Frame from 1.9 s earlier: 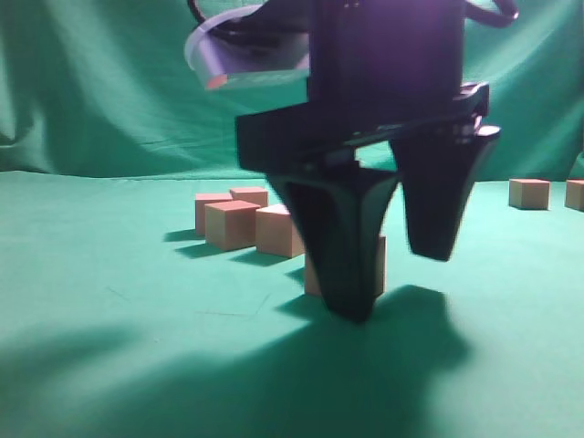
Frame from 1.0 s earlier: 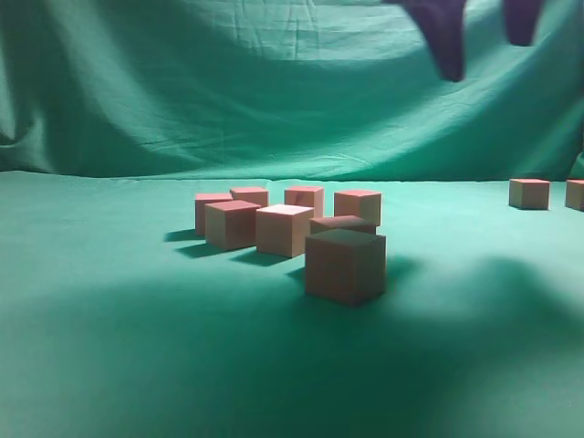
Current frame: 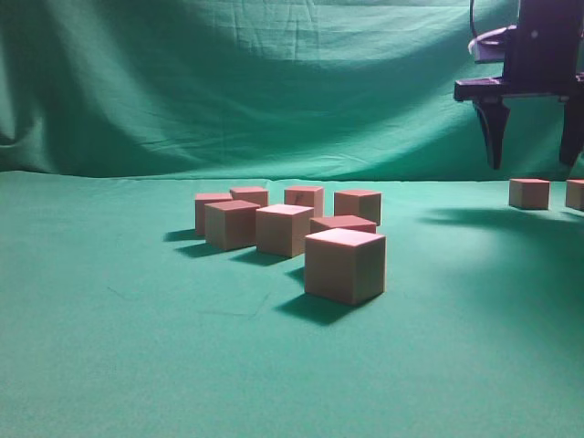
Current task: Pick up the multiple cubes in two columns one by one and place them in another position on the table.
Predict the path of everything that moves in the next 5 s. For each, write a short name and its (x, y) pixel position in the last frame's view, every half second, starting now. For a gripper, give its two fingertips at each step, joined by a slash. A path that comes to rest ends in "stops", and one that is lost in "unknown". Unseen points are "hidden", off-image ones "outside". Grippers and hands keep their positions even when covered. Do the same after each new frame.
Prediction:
pink cube: (529, 193) (529, 193) (526, 193) (520, 179) (514, 121) hidden (279, 7) (218, 68) (186, 159) (230, 225) (238, 244)
black two-finger gripper: (495, 168)/(568, 164) (494, 184)/(562, 179) (498, 192)/(550, 188) (505, 177)/(537, 173) (499, 118)/(531, 114) outside outside (170, 71)/(224, 66) (164, 148)/(212, 138) (211, 221)/(249, 207) (221, 242)/(254, 227)

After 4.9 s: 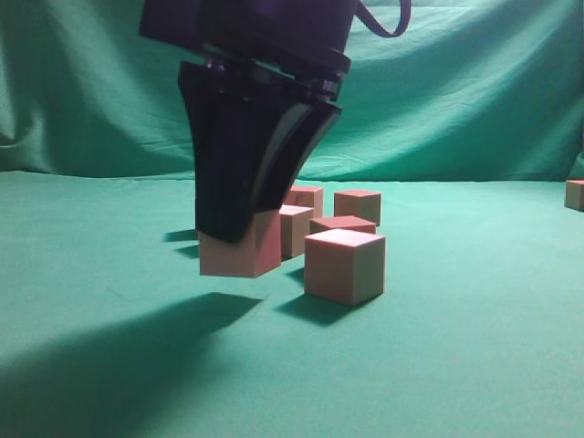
pink cube: (239, 240) (234, 258) (231, 274) (243, 274) stops
black two-finger gripper: (222, 238)/(255, 224) (217, 255)/(251, 239) (214, 271)/(247, 253) (229, 288)/(261, 266) (187, 221)/(248, 204) outside outside outside outside outside (563, 205)/(582, 203)

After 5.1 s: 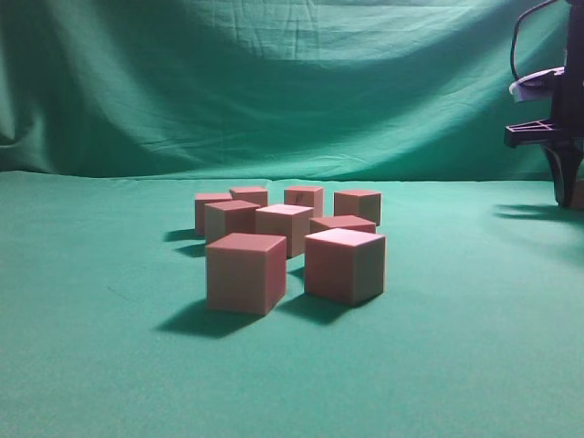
pink cube: (582, 194) (565, 93) hidden hidden hidden (141, 136) (141, 168) (143, 224) (144, 263) stops
black two-finger gripper: (563, 205)/(582, 203) (546, 105)/(578, 102) outside outside outside (109, 162)/(179, 155) (110, 197)/(181, 186) (112, 259)/(184, 241) (100, 250)/(185, 229) (64, 107)/(181, 93) outside

